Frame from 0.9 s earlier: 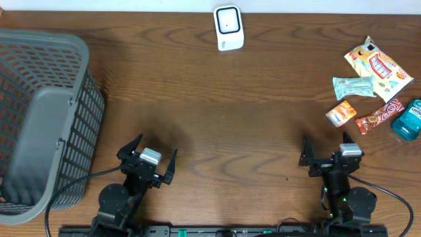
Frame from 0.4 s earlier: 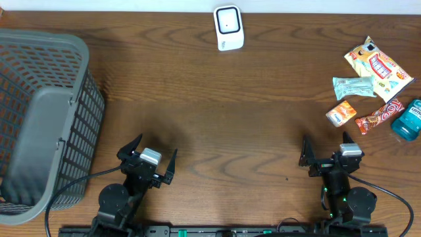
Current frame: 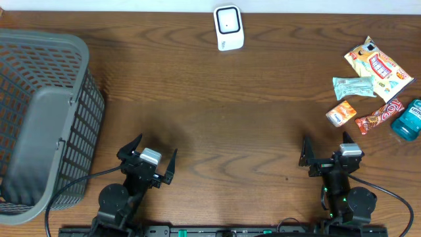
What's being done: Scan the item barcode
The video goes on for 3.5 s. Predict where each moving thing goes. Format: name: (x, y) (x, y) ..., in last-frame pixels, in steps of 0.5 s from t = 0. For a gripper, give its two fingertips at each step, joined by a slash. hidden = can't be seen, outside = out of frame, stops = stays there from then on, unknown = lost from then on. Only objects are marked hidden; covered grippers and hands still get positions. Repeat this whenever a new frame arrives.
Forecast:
robot's left gripper: (142, 135)/(174, 150) (126, 134)/(160, 143) (122, 134)/(157, 142) (122, 134)/(157, 142) (121, 133)/(156, 139) (118, 136)/(152, 139) stops

